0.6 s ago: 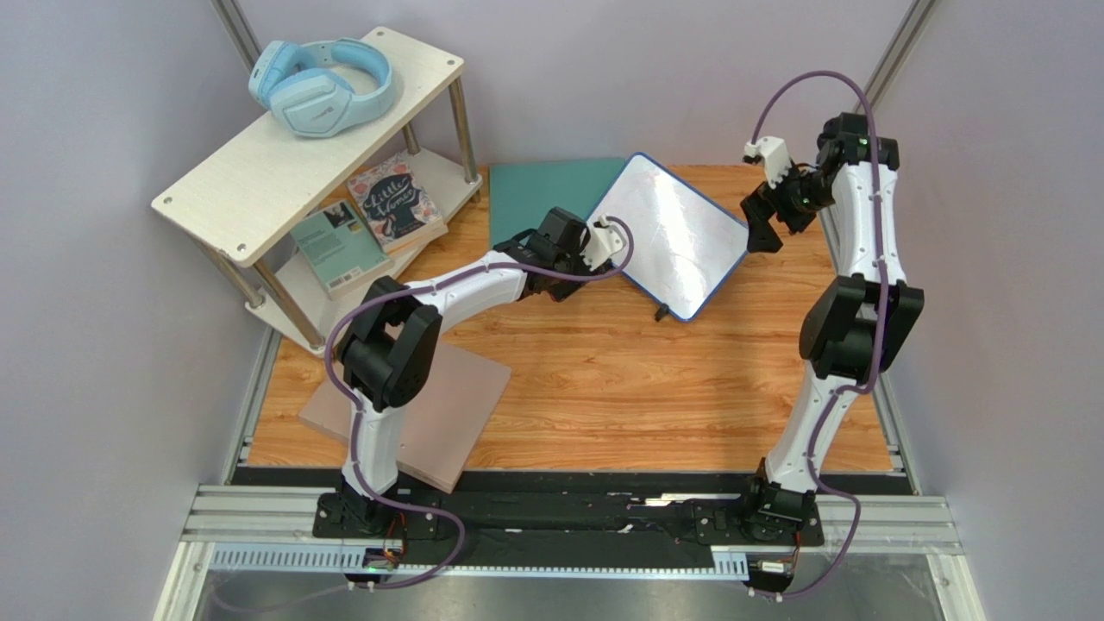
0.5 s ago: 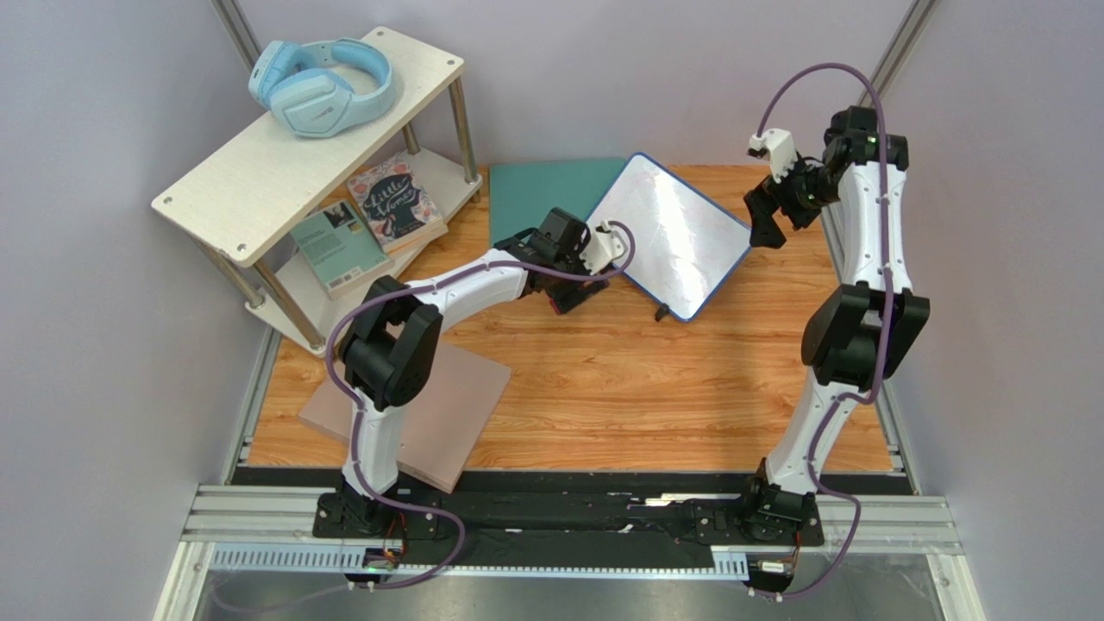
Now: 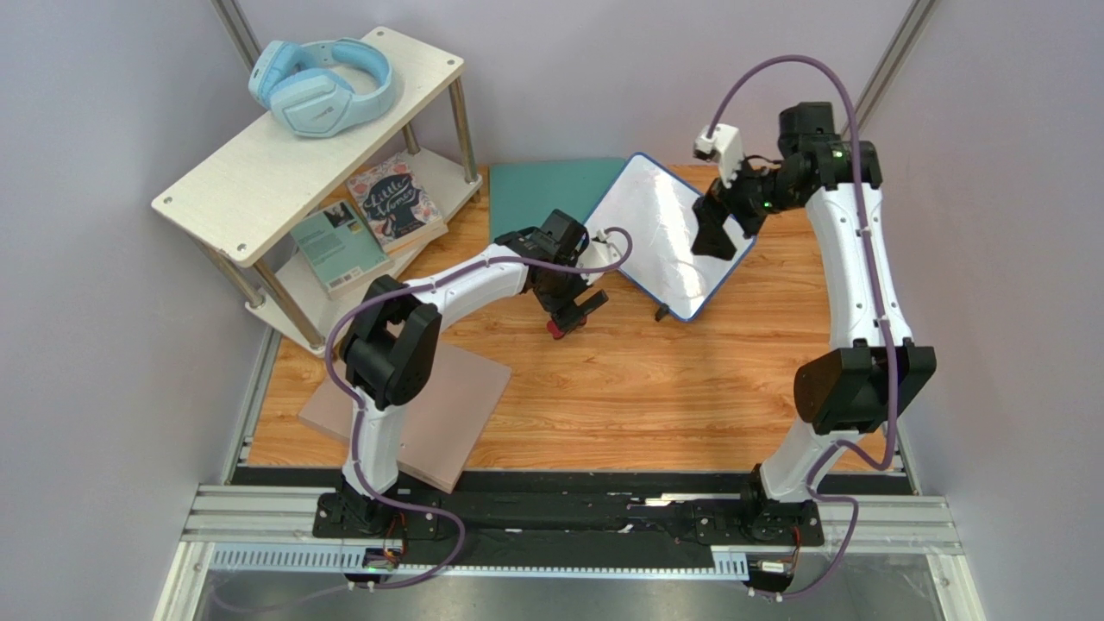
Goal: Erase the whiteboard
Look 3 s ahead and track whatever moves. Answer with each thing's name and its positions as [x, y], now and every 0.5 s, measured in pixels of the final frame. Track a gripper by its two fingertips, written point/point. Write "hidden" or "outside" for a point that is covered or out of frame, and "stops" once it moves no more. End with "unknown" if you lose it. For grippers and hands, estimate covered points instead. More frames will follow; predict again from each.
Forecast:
red bone-shaped eraser: [564, 326] [563, 336] [595, 323] [602, 322] [604, 351] [605, 367] [605, 367]
robot's left gripper: [554, 293]/[576, 327] [541, 315]/[573, 339] [585, 308]/[610, 316] [586, 315]/[614, 321] [567, 299]/[597, 300] [532, 293]/[567, 298] unknown
robot's right gripper: [692, 250]/[718, 217] [644, 297]/[661, 281] [601, 306]/[605, 305] [594, 303]/[598, 303] [601, 317]/[605, 315] [606, 309]/[616, 298] unknown

